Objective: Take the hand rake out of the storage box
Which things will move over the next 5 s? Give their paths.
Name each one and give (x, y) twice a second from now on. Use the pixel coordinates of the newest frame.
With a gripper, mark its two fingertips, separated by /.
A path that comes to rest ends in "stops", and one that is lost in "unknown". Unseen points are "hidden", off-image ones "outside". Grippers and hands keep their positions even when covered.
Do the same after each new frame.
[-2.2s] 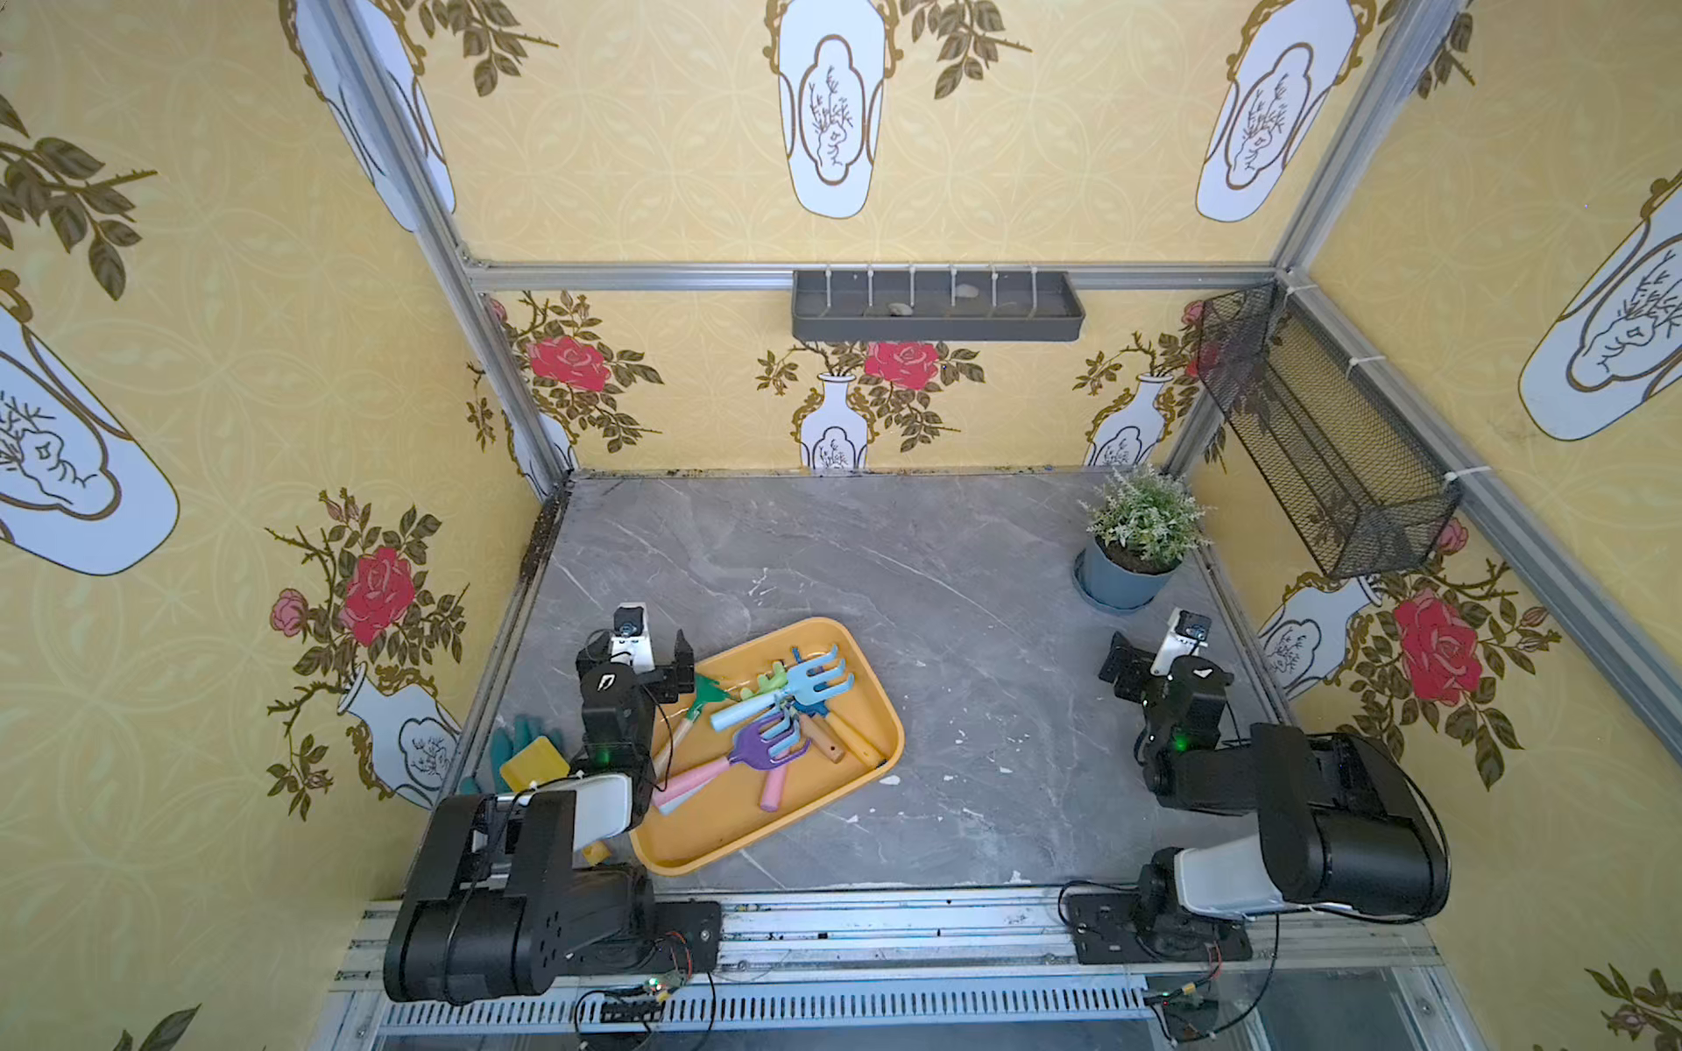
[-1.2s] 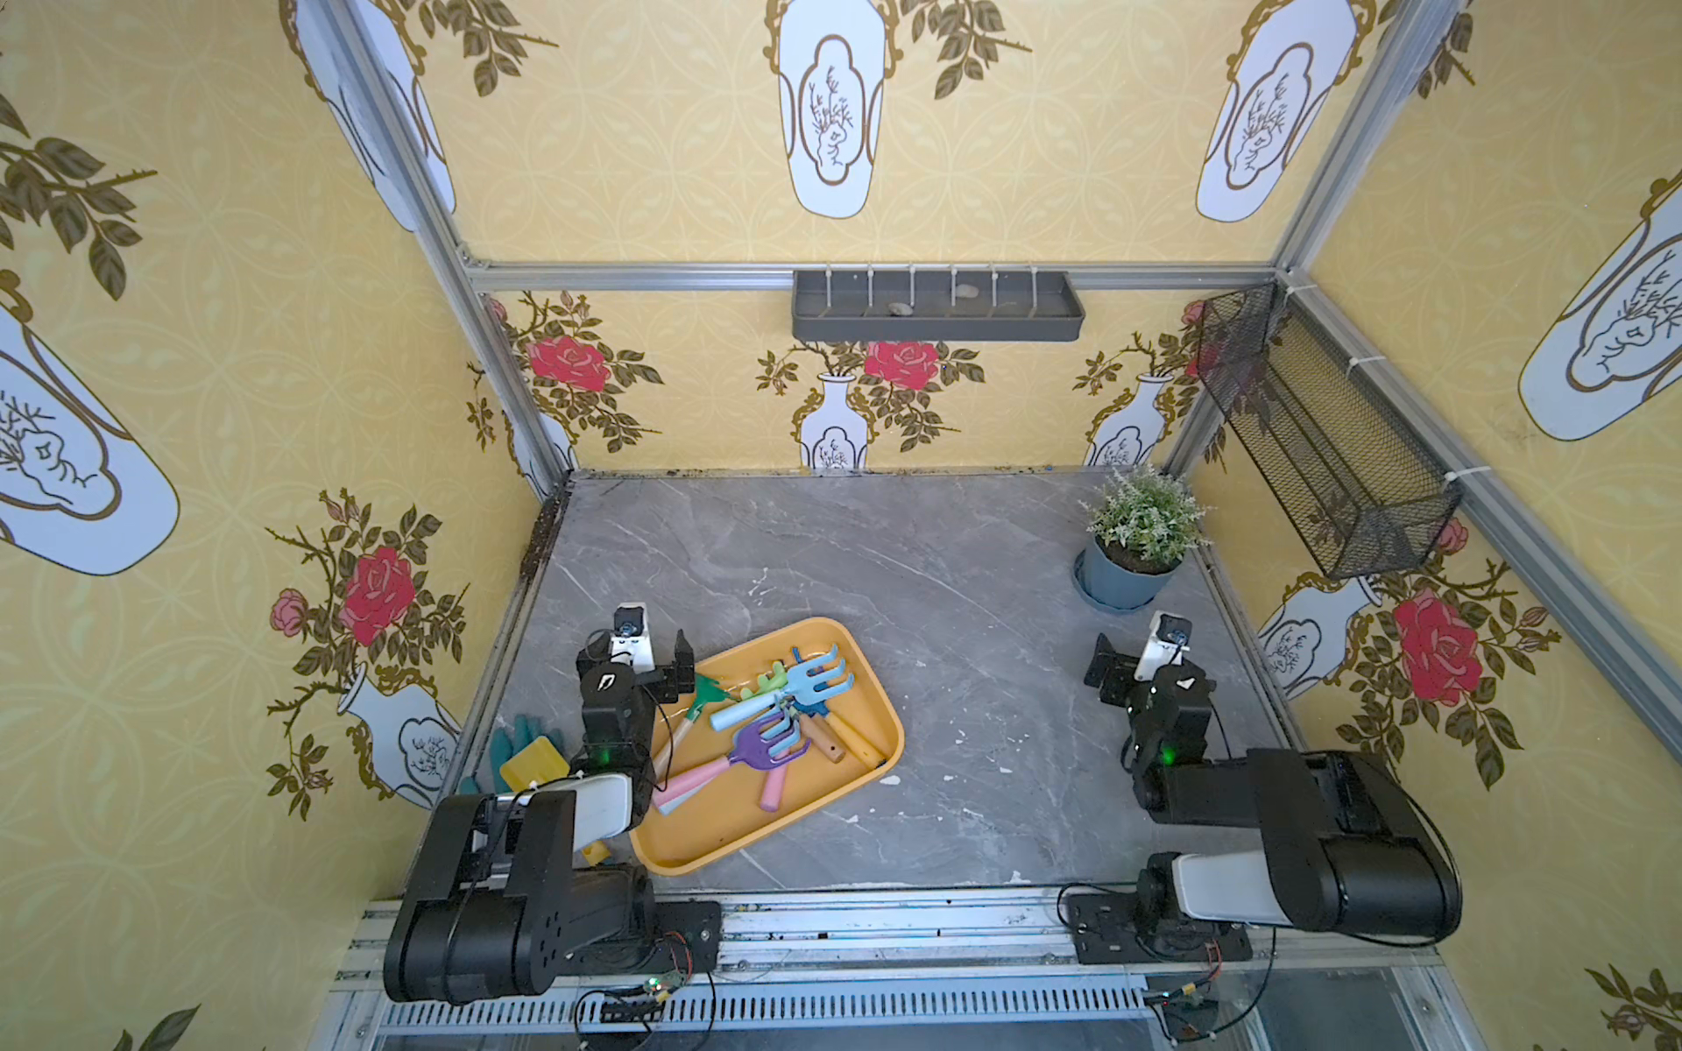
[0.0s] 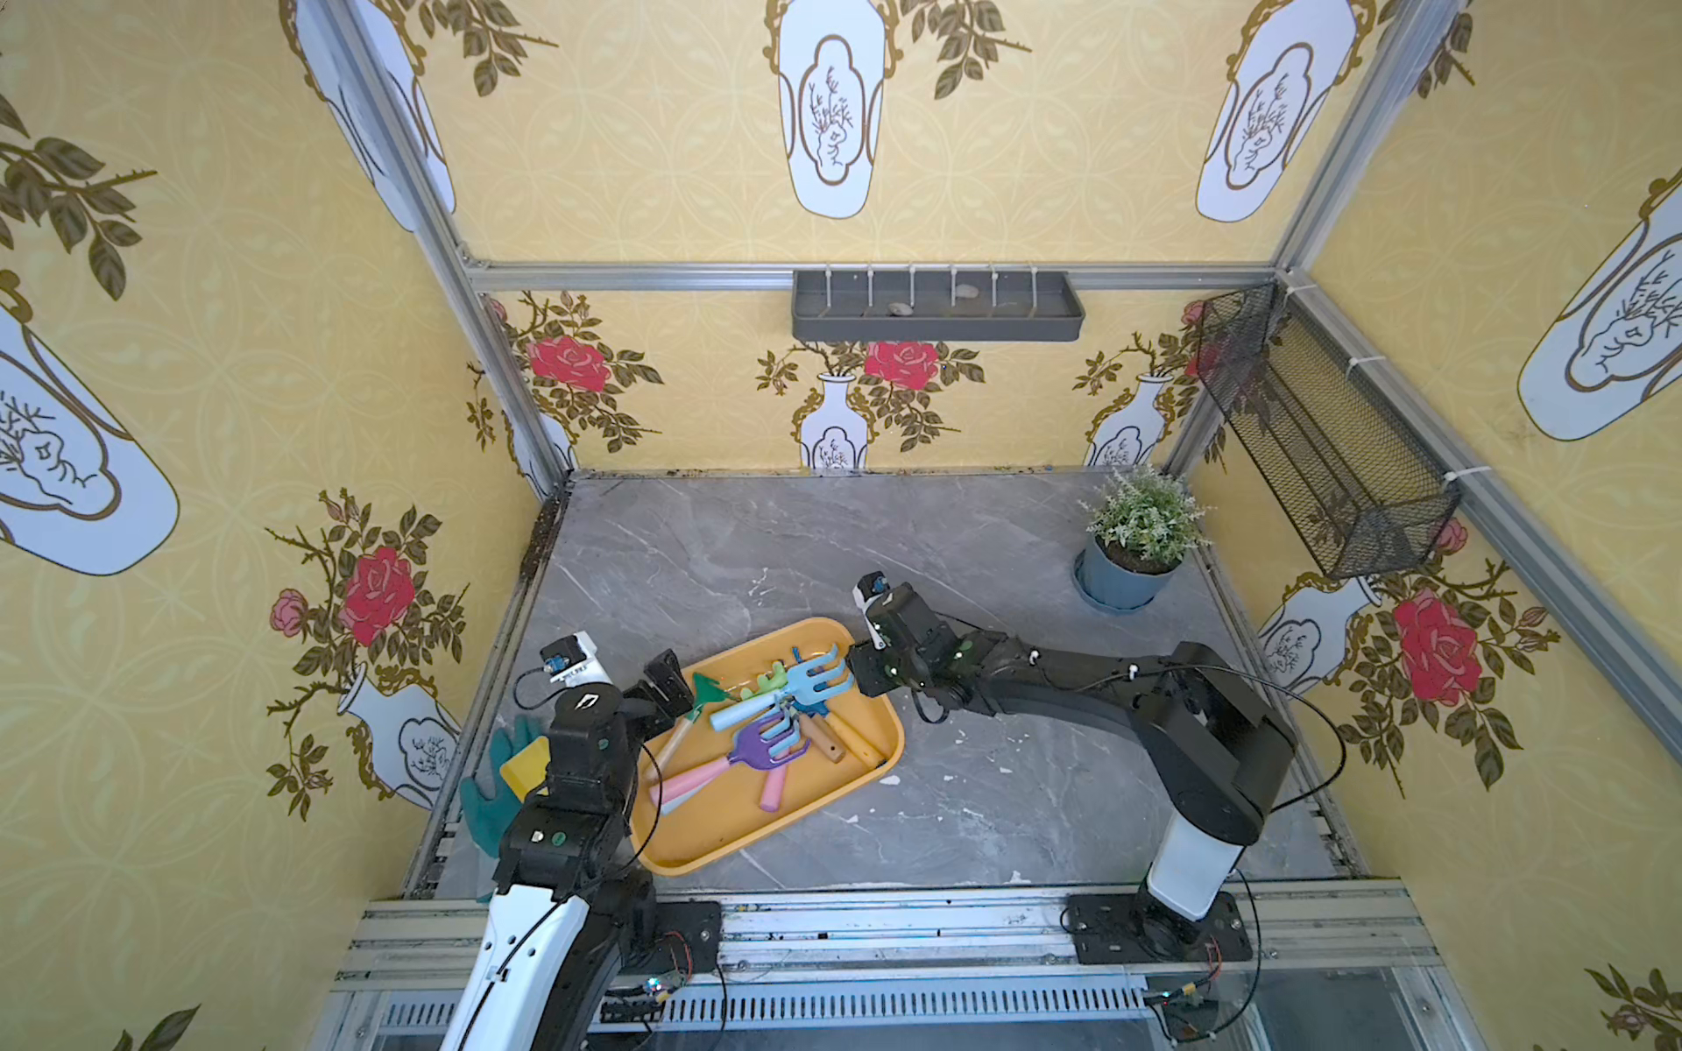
orange storage box: (765, 746) (810, 700) (875, 616) (884, 573) (880, 552) stops
purple fork with pink handle: (731, 762) (771, 719) (838, 631) (851, 589) (849, 565) stops
light blue hand fork: (731, 767) (771, 725) (838, 638) (851, 594) (849, 570) stops
light blue hand fork: (783, 694) (824, 663) (896, 594) (910, 551) (904, 533) stops
dark green hand rake: (691, 717) (737, 680) (819, 596) (832, 553) (828, 533) stops
lime rake with wooden handle: (799, 715) (839, 684) (906, 616) (919, 573) (917, 549) stops
blue rake with orange handle: (831, 715) (873, 684) (941, 620) (949, 575) (941, 552) stops
purple fork with pink handle: (781, 749) (824, 710) (897, 631) (913, 586) (909, 562) stops
left gripper: (647, 665)/(673, 652) (667, 656)/(689, 652) (700, 618)/(718, 627) (725, 580)/(742, 591) (746, 554)/(762, 568) (802, 527)/(808, 549) (817, 536)/(812, 560) (822, 543)/(816, 566) stops
right gripper: (859, 683)/(849, 652) (901, 652)/(895, 624) (966, 596)/(966, 568) (972, 558)/(973, 532) (964, 536)/(967, 512) (960, 534)/(960, 509) (949, 562)/(949, 531) (952, 578)/(952, 546) (956, 593)/(956, 562) stops

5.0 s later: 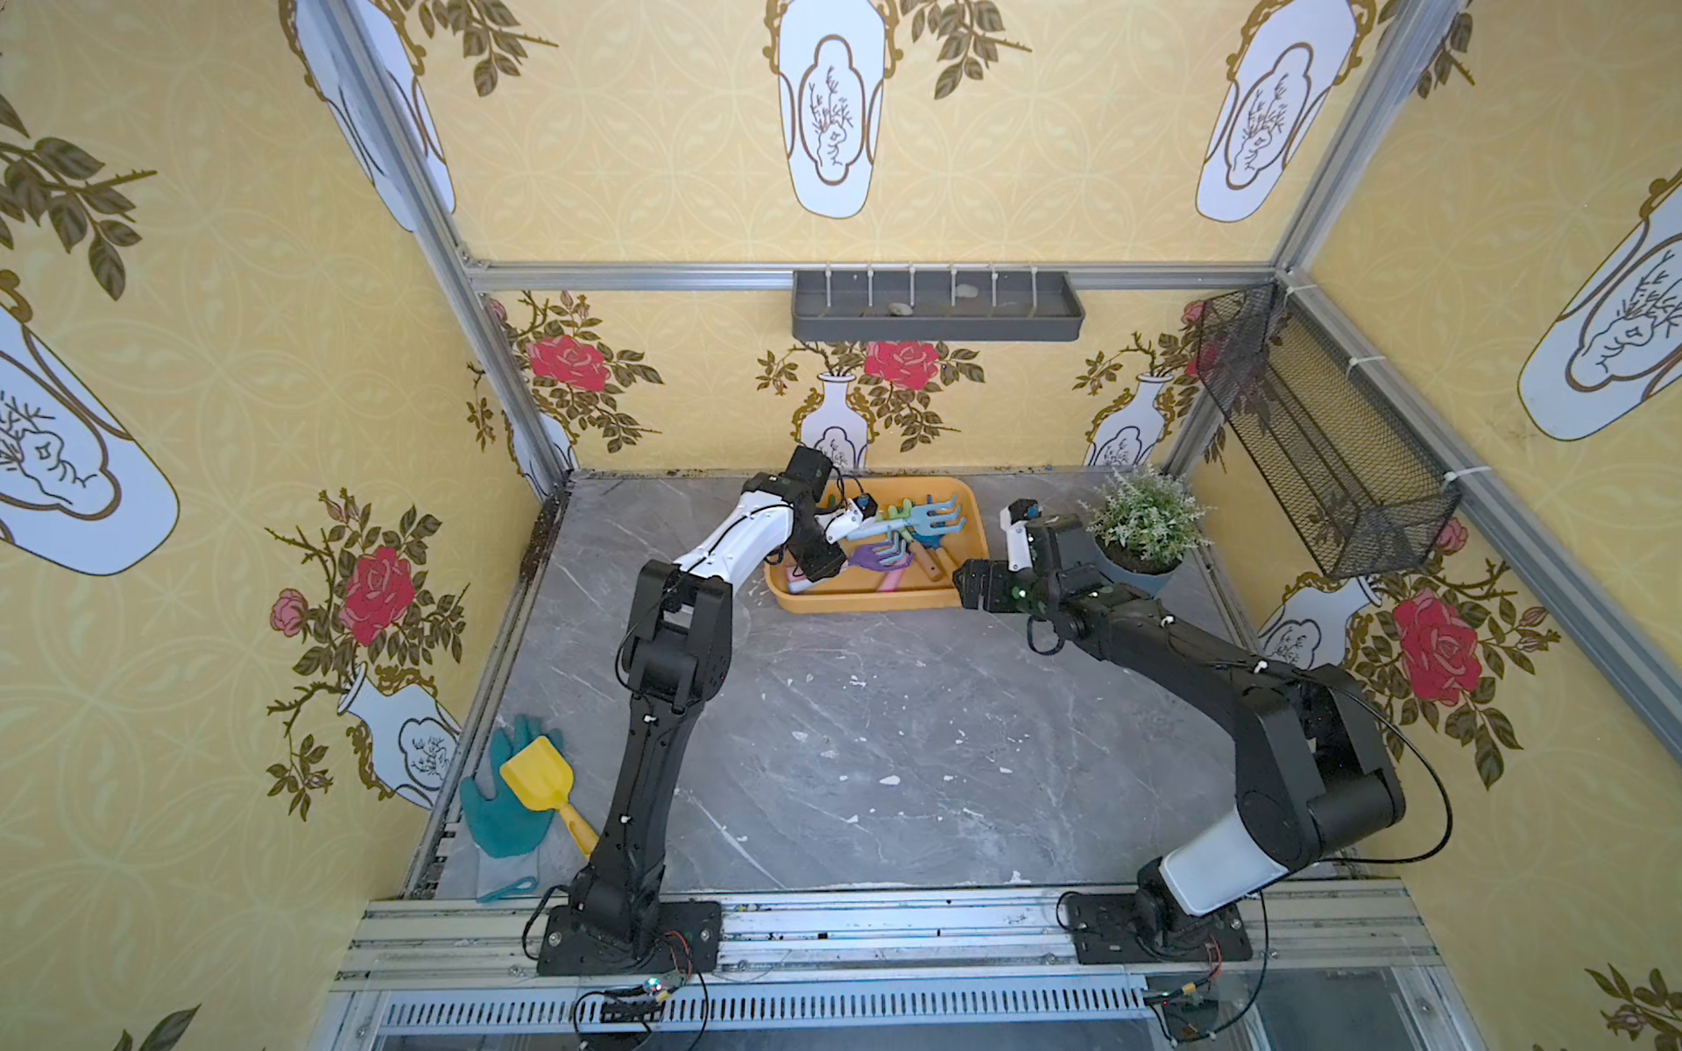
purple fork with pink handle: (846, 557) (841, 547) (838, 531) (838, 531) (838, 533) (838, 533) (839, 531) (843, 538) (834, 596) (791, 695) (787, 672)
left gripper: (828, 554)/(820, 575) (823, 554)/(817, 570) (820, 544)/(815, 565) (825, 544)/(818, 565) (821, 544)/(813, 564) (820, 544)/(813, 562) (821, 543)/(816, 562) (825, 557)/(828, 571) (819, 622)/(833, 629) (783, 727)/(799, 729) (780, 701)/(795, 704)

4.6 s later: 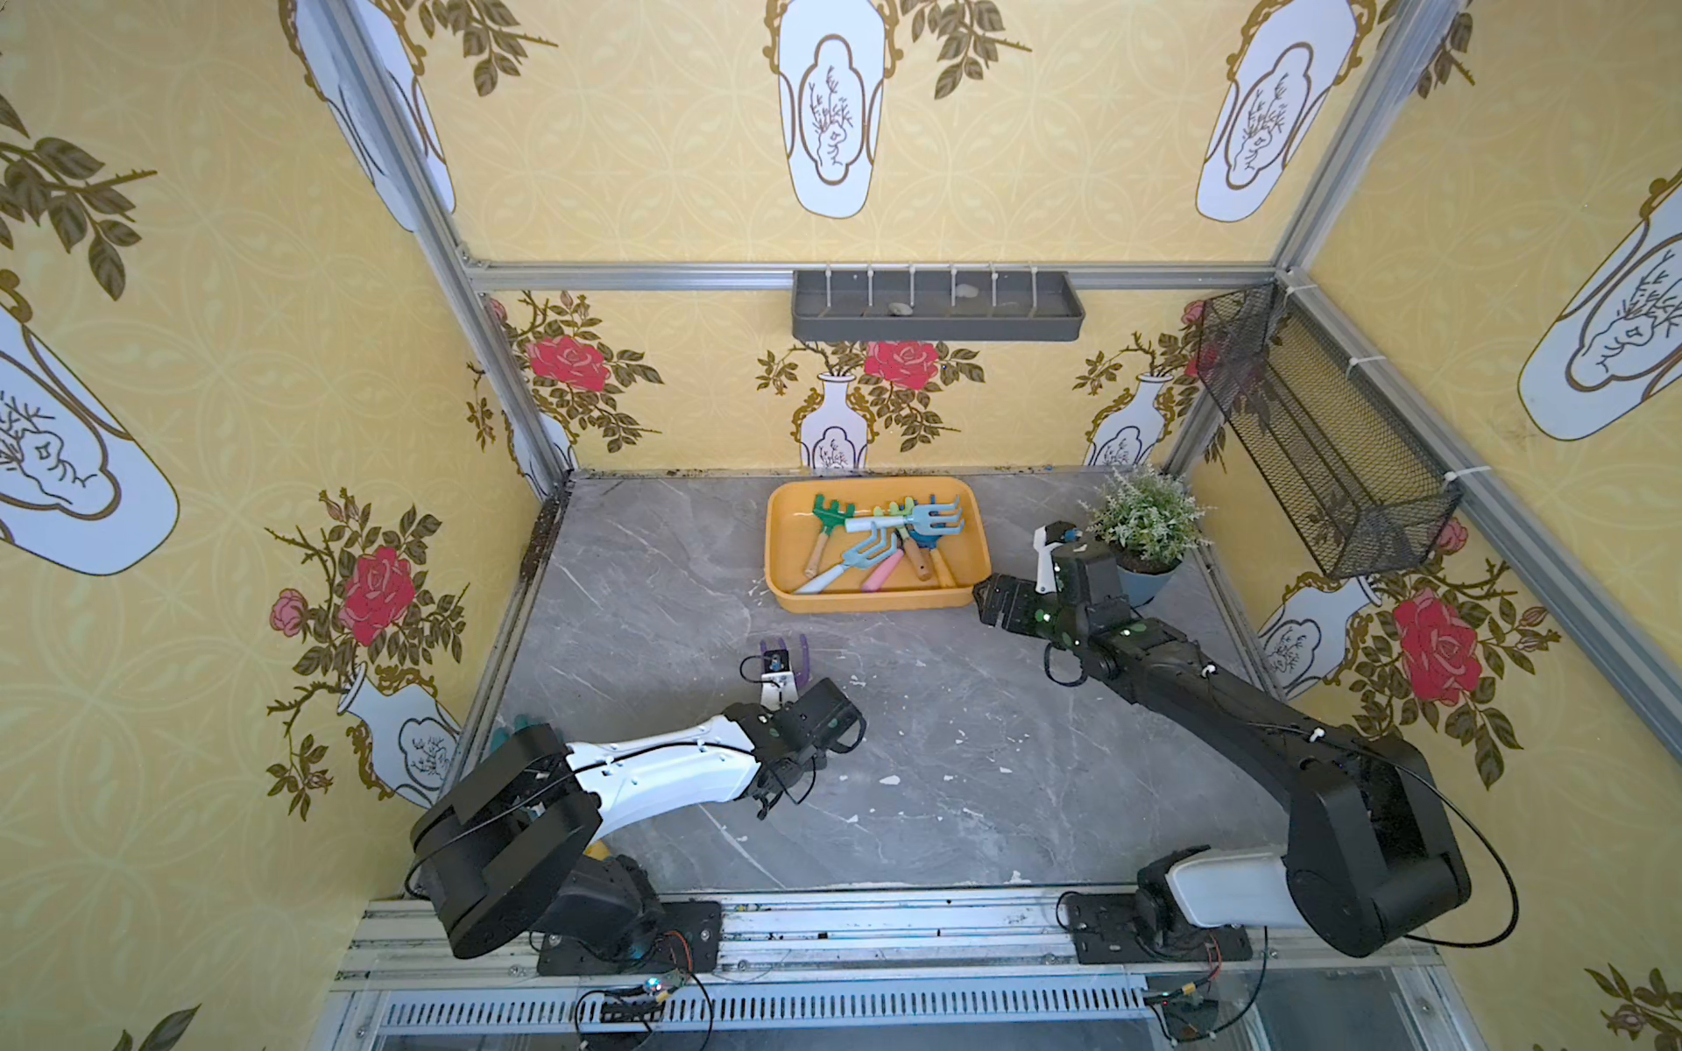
purple fork with pink handle: (783, 688) (789, 667) stops
light blue hand fork: (844, 565) (844, 565) (844, 552) (842, 544) (841, 539) (841, 539) (841, 539) (842, 540) (839, 531) (846, 586) (858, 656)
left gripper: (775, 720)/(791, 723) (781, 696)/(796, 699) (778, 686)/(799, 688) (779, 671)/(808, 675) (792, 625)/(822, 632) (823, 534)/(840, 547) (823, 545)/(837, 558) (823, 548)/(834, 560) (817, 541)/(829, 551) (828, 599)/(843, 605) (848, 671)/(864, 674)
right gripper: (983, 617)/(975, 586) (978, 617)/(972, 586) (964, 604)/(959, 581) (961, 589)/(959, 564) (966, 582)/(965, 555) (986, 594)/(981, 565) (987, 594)/(982, 565) (987, 594)/(982, 565) (990, 594)/(984, 565) (1000, 600)/(993, 569) (1008, 609)/(1001, 575)

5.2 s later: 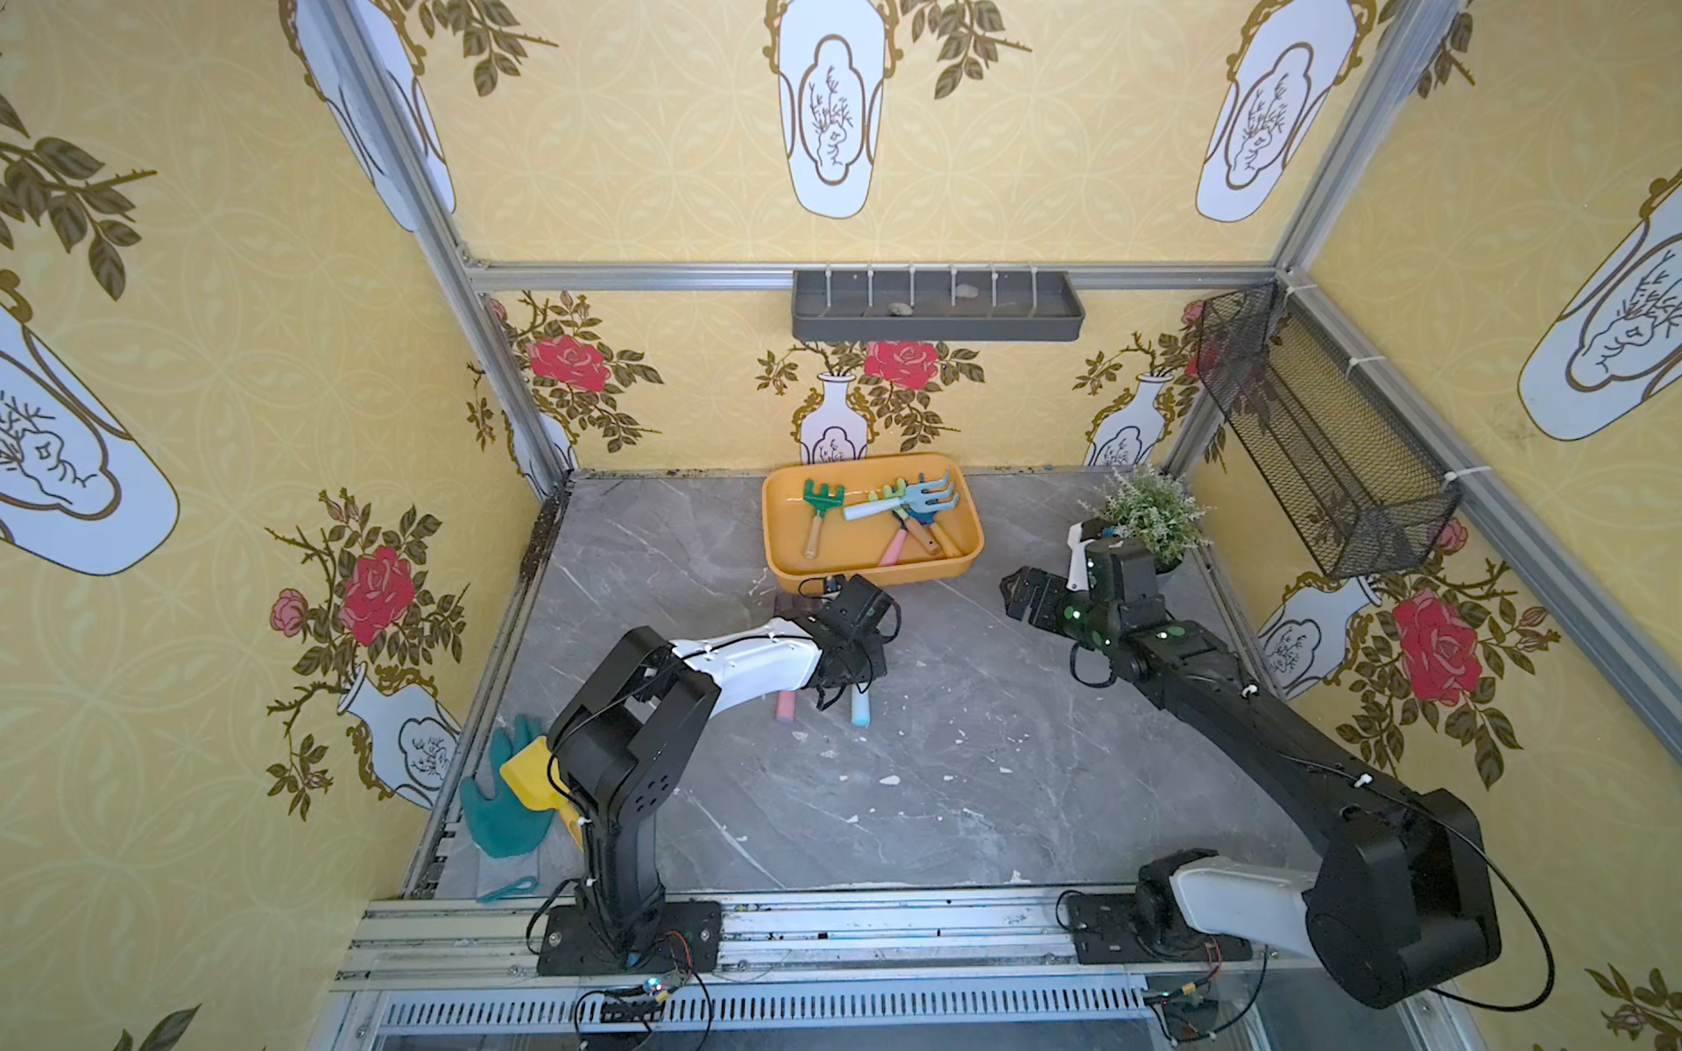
left gripper: (851, 673)/(867, 675) (840, 669)/(860, 672) (833, 663)/(857, 665) (841, 620)/(844, 654) (773, 623)/(775, 665) (778, 623)/(781, 665) (782, 619)/(784, 661) (786, 614)/(789, 656) (789, 608)/(792, 650) (793, 594)/(795, 636) (844, 499)/(831, 533)
right gripper: (1007, 612)/(1001, 578) (1003, 616)/(998, 582) (970, 595)/(966, 564) (928, 528)/(928, 499) (907, 536)/(904, 510) (904, 539)/(901, 512) (912, 537)/(901, 512) (916, 538)/(903, 514) (903, 535)/(894, 510) (894, 539)/(887, 512) (909, 554)/(904, 523)

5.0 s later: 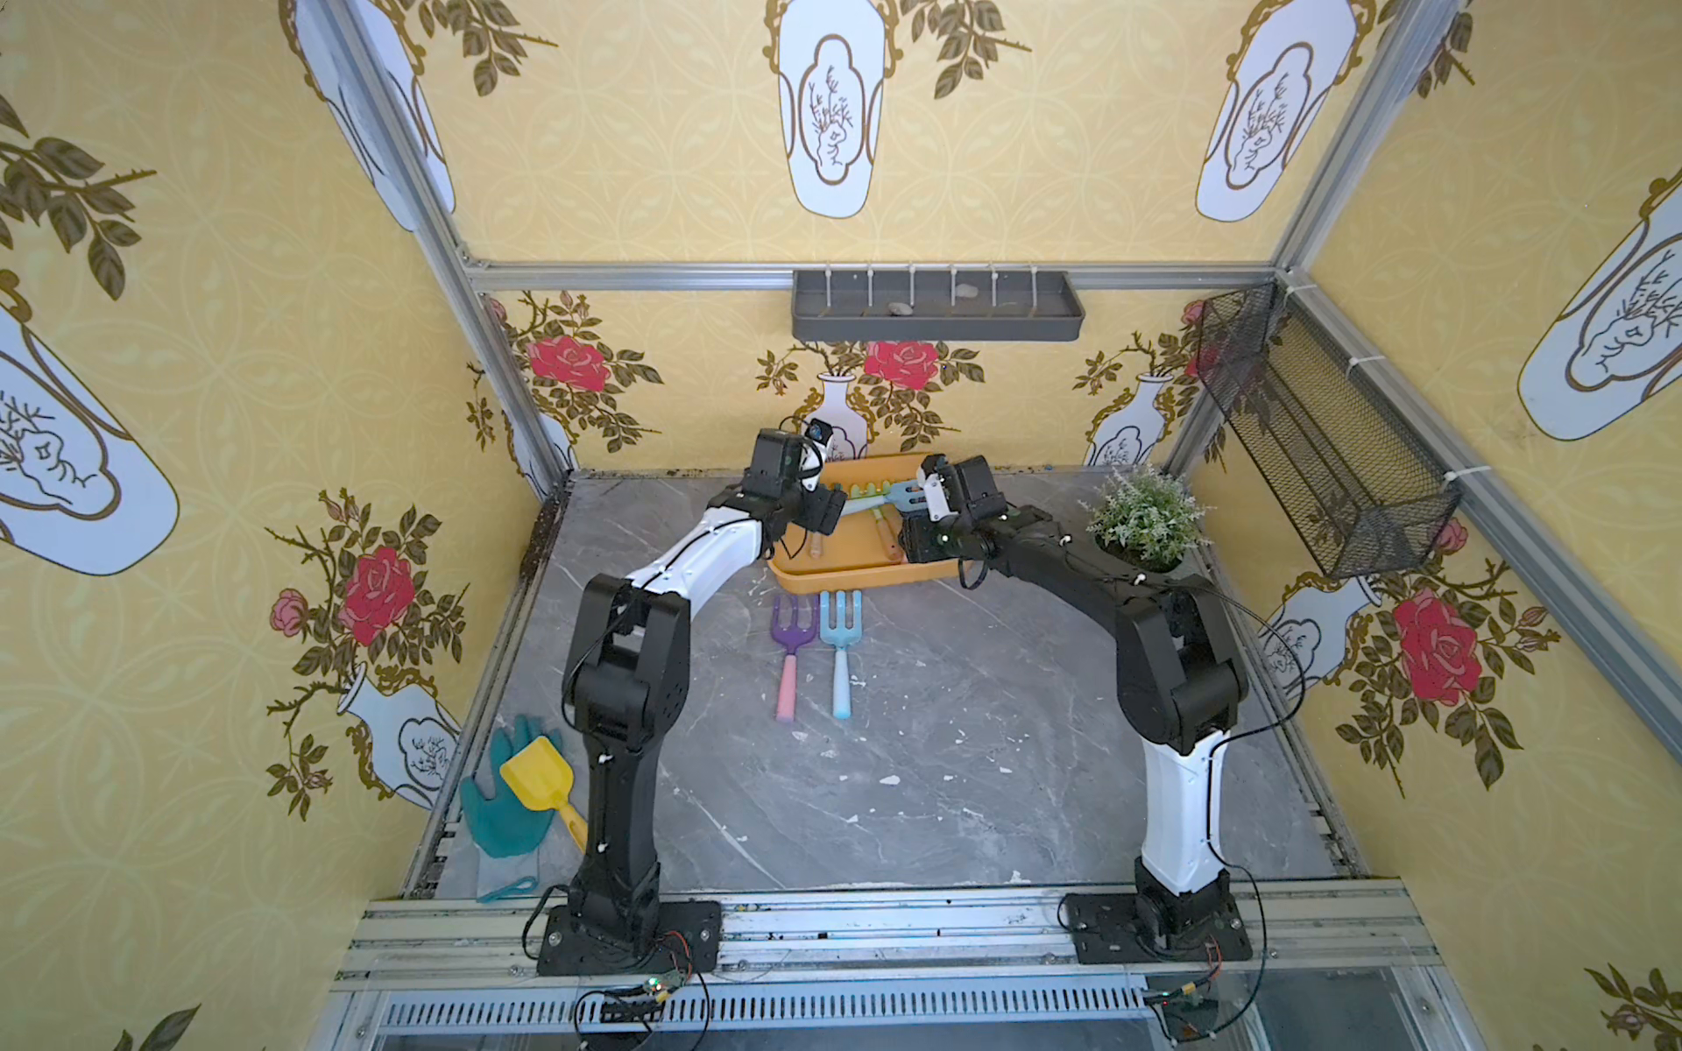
light blue hand fork: (883, 499) (883, 499) (886, 499) (886, 499) (884, 497) (877, 501) (875, 494) (875, 596) (859, 641) (889, 660) (901, 667)
left gripper: (844, 499)/(831, 533) (846, 504)/(831, 539) (841, 512)/(828, 547) (828, 525)/(817, 564) (817, 530)/(806, 572) (811, 533)/(802, 575) (807, 533)/(796, 578) (886, 607)/(862, 638) (862, 654)/(846, 678) (875, 679)/(882, 693) (891, 694)/(907, 699)
right gripper: (909, 554)/(904, 523) (930, 533)/(928, 502) (930, 510)/(928, 486) (928, 510)/(926, 486) (926, 508)/(923, 486) (921, 509)/(920, 492) (930, 502)/(930, 486) (938, 573)/(933, 557) (922, 602)/(915, 586) (966, 605)/(954, 571) (1033, 594)/(1030, 554)

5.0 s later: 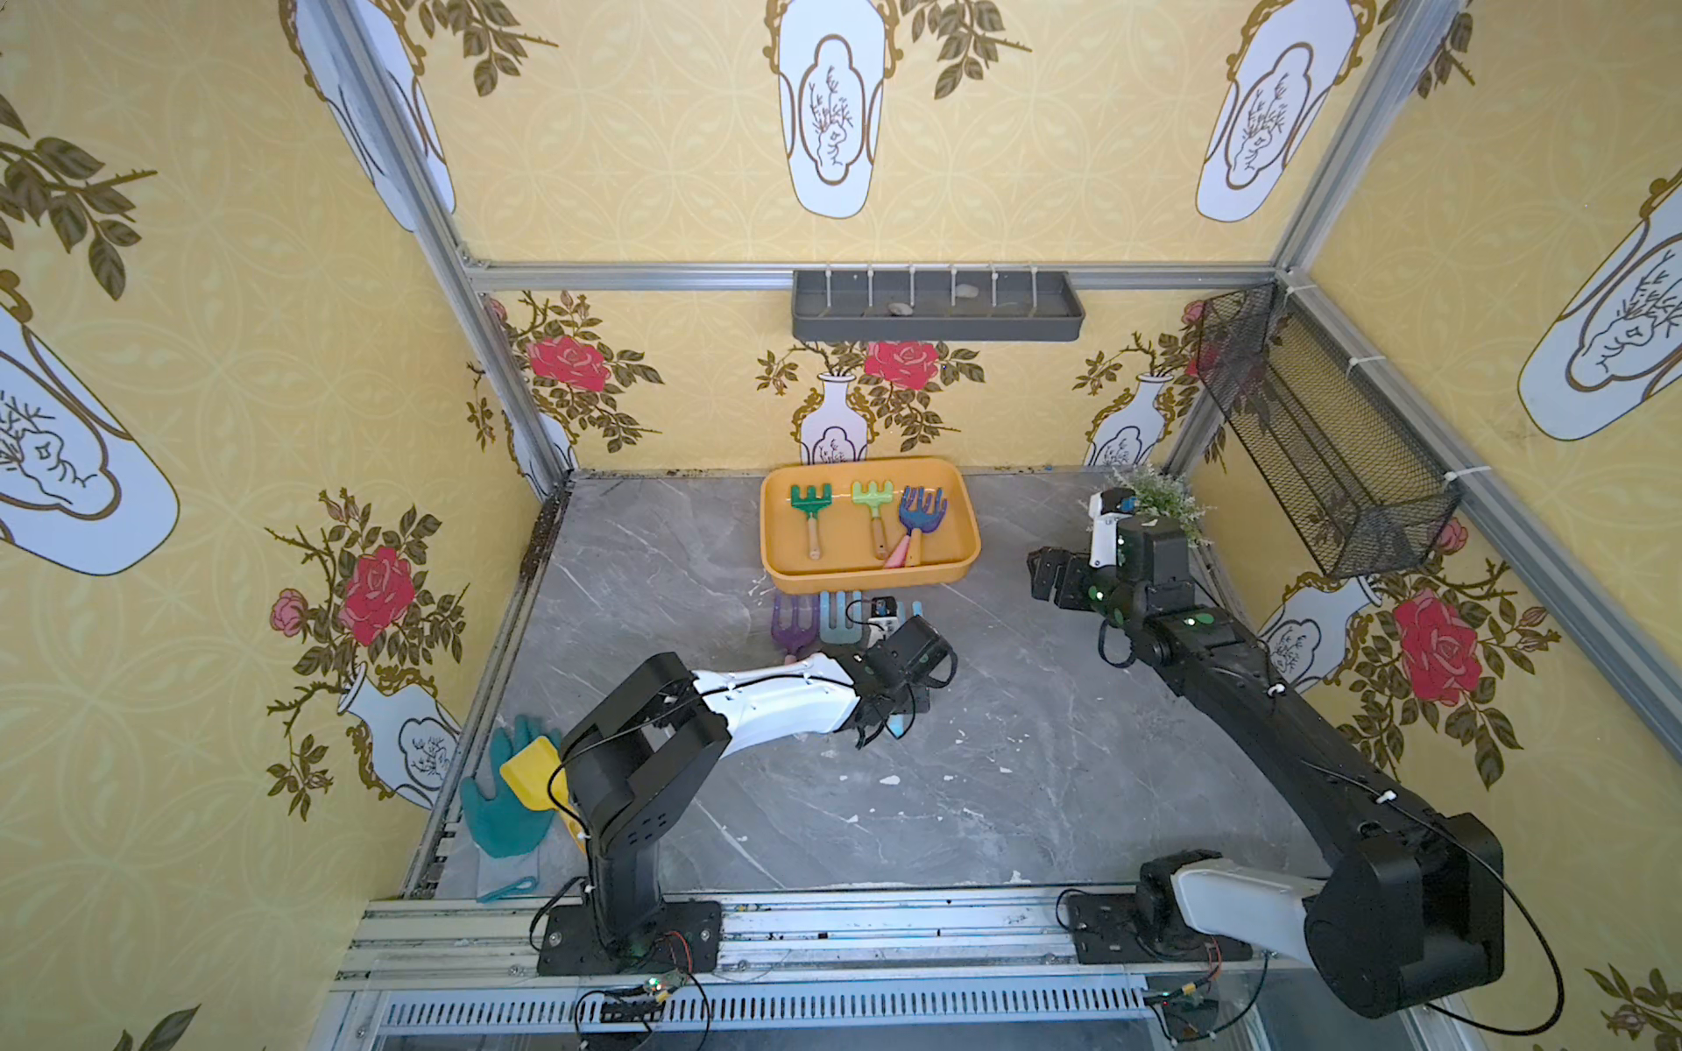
left gripper: (891, 694)/(907, 699) (891, 675)/(907, 678) (888, 670)/(907, 673) (888, 678)/(917, 683) (888, 673)/(917, 678) (812, 607)/(817, 649) (780, 619)/(785, 665) (755, 628)/(760, 678) stops
right gripper: (1033, 594)/(1030, 554) (1030, 599)/(1025, 560) (1028, 604)/(1020, 565) (1028, 607)/(1020, 568) (1028, 610)/(1020, 570) (959, 599)/(949, 565) (917, 566)/(911, 534) (884, 540)/(881, 511) (892, 534)/(889, 508) (903, 522)/(900, 500) (909, 515)/(907, 494)

